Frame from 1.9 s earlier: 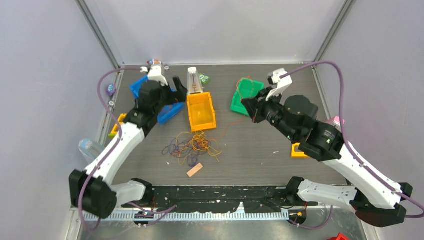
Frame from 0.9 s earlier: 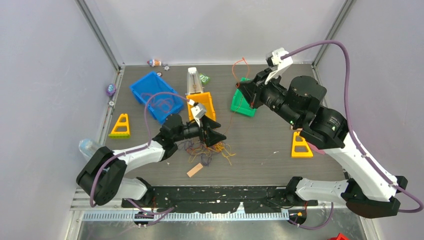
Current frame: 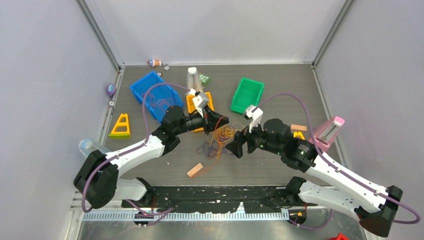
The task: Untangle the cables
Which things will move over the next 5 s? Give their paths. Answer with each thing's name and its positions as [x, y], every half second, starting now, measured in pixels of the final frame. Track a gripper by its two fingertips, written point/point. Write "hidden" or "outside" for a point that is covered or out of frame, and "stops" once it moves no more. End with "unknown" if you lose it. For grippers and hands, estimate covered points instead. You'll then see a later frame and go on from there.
red-orange cable: [217, 143] [214, 141] [213, 137] [197, 126] [166, 98] [158, 94] [156, 93] [158, 96] [159, 100] stops
yellow cable: [223, 137] [220, 138] [219, 139] [232, 133] [249, 140] [250, 142] [248, 144] [247, 145] [247, 145] [247, 145] [244, 147]
dark purple cable: [212, 149] [220, 148] [218, 147] [230, 136] [240, 137] [243, 137] [242, 139] [242, 139] [241, 139] [241, 139] [238, 141]
red-orange cable: [219, 141] [217, 146] [217, 147] [231, 136] [246, 139] [247, 139] [246, 141] [245, 141] [245, 142] [245, 142] [242, 144]
yellow cable: [221, 138] [219, 140] [218, 141] [231, 135] [248, 142] [249, 144] [248, 146] [247, 147] [247, 147] [247, 147] [243, 150]
robot's left gripper: [228, 120]/[229, 120] [227, 120]/[228, 121] [222, 114]/[223, 114] [193, 88]/[194, 88] [162, 65]/[162, 65] [152, 53]/[152, 53] [144, 47]/[145, 47] [142, 62]/[143, 62] [148, 89]/[149, 88] [138, 88]/[156, 84] [178, 104]/[195, 104]
robot's right gripper: [226, 145]/[240, 133] [226, 134]/[242, 125] [224, 142]/[227, 139] [243, 138]/[244, 138] [261, 141]/[262, 142] [257, 141]/[262, 141] [250, 140]/[263, 141] [249, 138]/[262, 138] [247, 137]/[260, 137] [250, 138]/[264, 138] [247, 146]/[250, 146]

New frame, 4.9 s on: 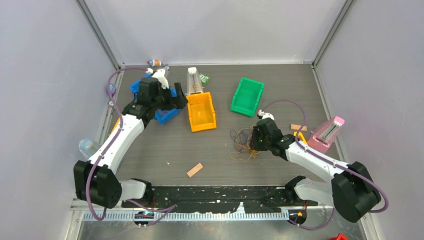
yellow cable: [246, 147] [224, 153] [224, 153] [225, 153] [226, 151] [228, 139] [234, 129] [245, 123] [255, 117] [246, 98] [251, 79]
dark purple cable: [240, 140] [216, 152] [216, 153] [217, 153] [218, 152] [213, 145] [208, 141] [226, 137] [255, 132] [242, 139] [241, 143]
red-orange cable: [244, 143] [221, 152] [221, 152] [222, 152] [223, 150] [223, 145] [223, 142] [240, 141] [263, 142] [227, 149] [224, 145]
yellow cable: [246, 149] [222, 156] [222, 156] [223, 156] [223, 154] [216, 147] [211, 141] [228, 138] [253, 137] [228, 138] [225, 139]
robot's left gripper: [170, 102]/[188, 101] [204, 125]/[216, 131] [207, 136]/[217, 142] [209, 141]/[218, 147] [215, 142]/[216, 143] [202, 137]/[203, 137] [185, 132]/[186, 132] [174, 136]/[186, 137] [206, 119]/[217, 130] [235, 114]/[243, 121] [231, 139]/[235, 142]
robot's right gripper: [250, 145]/[255, 145] [228, 143]/[240, 139] [231, 144]/[243, 142] [232, 139]/[235, 139] [233, 133]/[234, 133] [262, 118]/[262, 118] [286, 115]/[287, 116] [285, 87]/[286, 87] [259, 78]/[259, 78] [250, 76]/[250, 76] [283, 3]/[284, 3]

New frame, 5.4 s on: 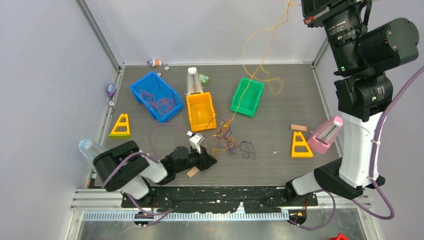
yellow cable: [254, 74] [243, 93] [236, 95] [236, 85] [233, 95] [233, 88] [232, 91] [230, 110] [229, 114] [228, 118] [228, 118]
dark purple cable: [236, 144] [232, 148] [229, 149] stops
red-orange cable: [223, 141] [212, 146] [208, 149] [208, 144] [206, 146] stops
yellow cable: [221, 139] [205, 141] [200, 142] [200, 139] [199, 141] [201, 139] [201, 139] [199, 143] stops
robot's left gripper: [216, 158]/[217, 159] [201, 146]/[202, 146] [192, 147]/[193, 147] [192, 147]/[192, 147] [192, 147]/[193, 147] [193, 147]/[193, 147] [193, 147]/[194, 147] [193, 147]/[194, 147] [194, 148]/[194, 148] [193, 148]/[193, 148] [190, 147]/[191, 147]
robot's right gripper: outside [282, 31]/[283, 31] [267, 39]/[268, 39] [267, 14]/[268, 14] [258, 43]/[259, 43] [260, 22]/[261, 22] [260, 33]/[261, 33] [260, 80]/[260, 80] [248, 88]/[249, 88] [244, 93]/[253, 94] [224, 104]/[240, 102]

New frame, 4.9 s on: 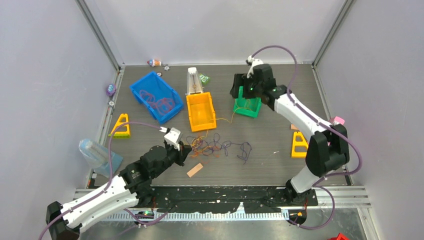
red-orange cable: [207, 149] [207, 149] [207, 149] [207, 150] [207, 151] [203, 142] [199, 132] [195, 137] [192, 142] stops
yellow cable: [199, 145] [199, 146] [198, 147] [199, 147] [200, 147] [198, 138] [193, 128] [186, 136] [178, 144] [174, 148] [174, 148]
robot's left gripper: [191, 147]/[191, 147] [180, 147]/[193, 152] [182, 141]/[194, 145] [194, 143]/[198, 145] [195, 142]/[195, 142] [189, 143]/[190, 143] [173, 140]/[174, 140] [162, 141]/[164, 141] [157, 139]/[176, 137] [167, 136]/[184, 135] [170, 134]/[185, 131]
robot's right gripper: [231, 94]/[246, 92] [209, 126]/[223, 126] [207, 127]/[217, 129] [208, 128]/[217, 130] [210, 122]/[219, 124] [225, 113]/[226, 113] [253, 98]/[253, 98] [263, 87]/[263, 87] [226, 111]/[237, 114] [206, 137]/[212, 134] [199, 149]/[203, 143]

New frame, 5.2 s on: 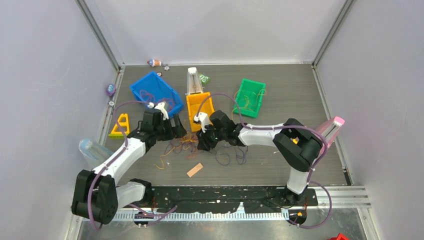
yellow cable: [225, 119] [225, 119] [225, 119] [226, 117] [233, 113] [241, 107] [251, 97] [256, 92] [252, 94] [251, 99] [249, 100]
dark purple cable: [226, 152] [226, 152] [226, 152] [225, 152] [217, 150] [208, 149] stops
red-orange cable: [189, 145] [189, 145] [189, 145] [188, 144] [179, 137] [170, 131] [162, 141] [159, 151] [163, 148] [167, 144] [171, 144]
yellow cable: [174, 148] [174, 148] [175, 147] [176, 144] [169, 136] [159, 133] [152, 136] [152, 137] [156, 134] [160, 132] [168, 131]
robot's left gripper: [171, 134]/[186, 131] [174, 136]/[186, 134] [179, 138]/[182, 138] [179, 134]/[180, 134] [165, 136]/[165, 136] [147, 133]/[148, 133] [145, 139]/[145, 138] [147, 142]/[147, 141] [150, 134]/[151, 134] [156, 132]/[157, 132] [166, 131]/[167, 131]
robot's right gripper: [198, 147]/[201, 143] [198, 141]/[198, 141] [196, 144]/[200, 138] [202, 142]/[202, 141] [247, 119]/[248, 119] [270, 107]/[271, 107] [277, 74]/[277, 74] [270, 63]/[271, 63] [259, 71]/[260, 71] [248, 85]/[249, 85] [245, 94]/[248, 95]

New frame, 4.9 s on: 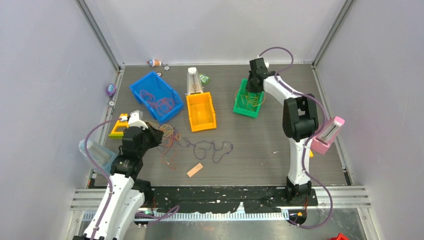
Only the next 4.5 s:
dark purple cable: [204, 149] [207, 149] [209, 148] [208, 148] [203, 148] [196, 149] [194, 150] [202, 139] [223, 122] [269, 109]
red-orange cable: [170, 144] [177, 145] [183, 142] [179, 143] [176, 145] [176, 145] [176, 146] [169, 146] [159, 147] [149, 151]
yellow cable: [165, 131] [177, 130] [185, 126] [180, 127] [174, 130] [174, 133] [174, 134] [164, 133] [149, 132] [141, 135]
robot's left gripper: [162, 132]/[162, 132] [174, 128]/[174, 128] [182, 125]/[182, 125] [174, 124]/[174, 124] [169, 127]/[170, 127] [170, 128]/[171, 128] [170, 129]/[171, 129] [165, 130]/[166, 130] [138, 133]/[139, 133] [131, 138]/[132, 137]
robot's right gripper: [248, 91]/[248, 91] [241, 86]/[255, 88] [219, 117]/[234, 111] [225, 142]/[242, 137] [215, 151]/[230, 146] [201, 151]/[218, 144] [198, 151]/[215, 144] [218, 146]/[219, 145] [248, 113]/[249, 113] [281, 107]/[282, 107]

